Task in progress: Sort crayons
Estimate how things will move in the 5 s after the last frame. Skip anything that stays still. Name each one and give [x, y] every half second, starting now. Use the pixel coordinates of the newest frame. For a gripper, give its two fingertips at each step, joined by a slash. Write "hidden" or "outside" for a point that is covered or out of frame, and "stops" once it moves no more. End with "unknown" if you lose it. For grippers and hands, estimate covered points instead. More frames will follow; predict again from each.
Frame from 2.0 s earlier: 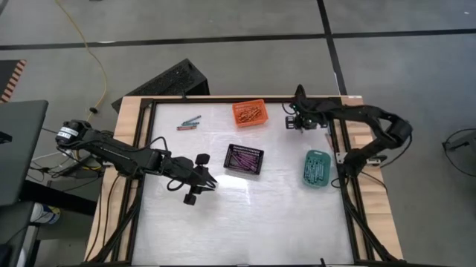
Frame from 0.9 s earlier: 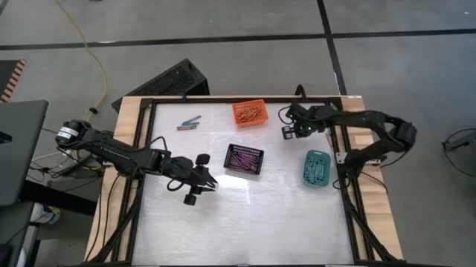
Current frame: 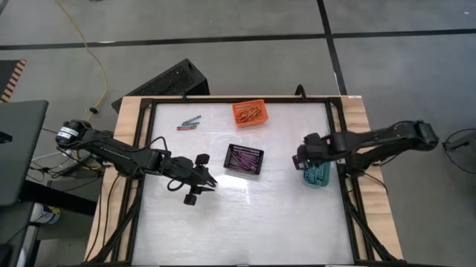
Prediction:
robot's right gripper: [306, 159]/[306, 159] [313, 168]/[313, 168] [319, 172]/[319, 172] [318, 172]/[318, 172] [317, 171]/[319, 171] [315, 158]/[320, 158] [318, 135]/[324, 136] [321, 134]/[326, 135] [313, 137]/[317, 140] [322, 136]/[327, 142] [325, 130]/[331, 137]

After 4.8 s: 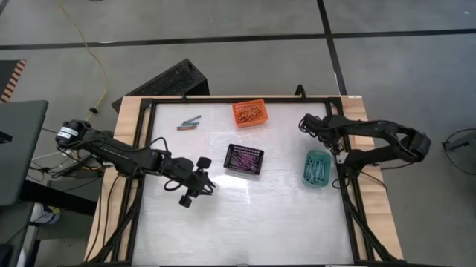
robot's left gripper: [215, 188]/[212, 194] [217, 184]/[214, 190] [222, 159]/[221, 166] [223, 150]/[223, 155] [222, 146]/[222, 151] stops
robot's right gripper: [322, 133]/[328, 140] [328, 129]/[334, 135] [323, 131]/[329, 136] [325, 132]/[332, 137] [324, 134]/[330, 139] [324, 130]/[331, 135] [318, 127]/[326, 129] [314, 124]/[321, 126] [307, 118]/[313, 121] [302, 114]/[308, 116] [298, 116]/[301, 117]

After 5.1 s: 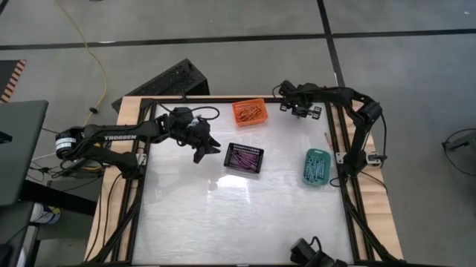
robot's left gripper: [221, 146]/[221, 151] [221, 146]/[221, 151] [221, 146]/[221, 151] [221, 146]/[221, 151] [221, 145]/[221, 150] [221, 145]/[221, 150] [220, 146]/[220, 151] [220, 146]/[220, 151] [220, 146]/[220, 151] [219, 136]/[221, 141] [217, 131]/[220, 136]
robot's right gripper: [299, 117]/[300, 117] [302, 119]/[302, 119] [303, 122]/[303, 122] [310, 162]/[310, 162] [316, 178]/[316, 178] [316, 170]/[316, 170] [313, 172]/[313, 172] [312, 172]/[313, 172] [311, 173]/[314, 174] [319, 168]/[322, 169] [323, 161]/[326, 161]

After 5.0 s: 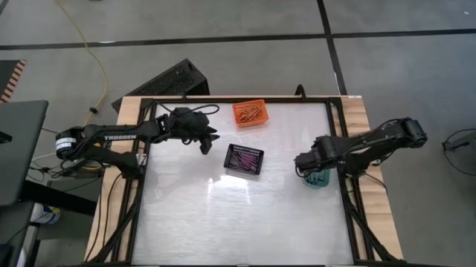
robot's right gripper: [323, 161]/[326, 161] [327, 159]/[330, 159] [327, 156]/[330, 156] [326, 146]/[329, 145] [322, 146]/[325, 145] [319, 146]/[322, 145] [324, 137]/[327, 136] [326, 136]/[329, 136] [321, 140]/[324, 140] [324, 134]/[327, 134] [329, 134]/[332, 134]

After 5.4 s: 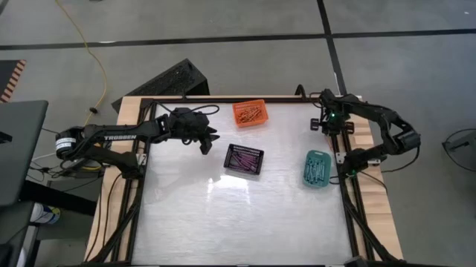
orange crayon: [329, 142] [329, 142] [328, 141] [300, 123] [268, 106] [251, 108] [254, 113] stops
robot's right gripper: [326, 135]/[329, 136] [326, 142]/[329, 142] [325, 140]/[325, 140] [304, 117]/[304, 117] [265, 93]/[265, 93] [246, 96]/[246, 96] [242, 103]/[242, 103] [244, 106]/[244, 106] [245, 105]/[245, 105] [245, 114]/[246, 110] [250, 106]/[252, 99]

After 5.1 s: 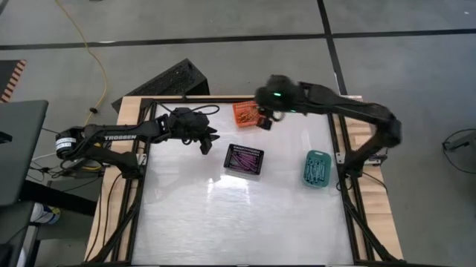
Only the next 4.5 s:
teal crayon: hidden hidden hidden [193, 119] [193, 119] [193, 119] hidden hidden hidden [248, 138]
robot's left gripper: [218, 131]/[220, 136] [208, 124]/[211, 129] [194, 107]/[197, 112] [195, 109]/[198, 113] [194, 113]/[196, 117] [196, 116]/[197, 119] [199, 117]/[199, 118] [224, 111]/[224, 111] [255, 132]/[255, 132] [250, 135]/[250, 135]
robot's right gripper: [253, 106]/[255, 98] [277, 129]/[280, 121] [275, 143]/[278, 135] [272, 151]/[274, 144] [272, 155]/[274, 147] [272, 155]/[275, 148] [272, 157]/[275, 149] [275, 155]/[277, 148] [275, 156]/[280, 150] [256, 147]/[260, 140]

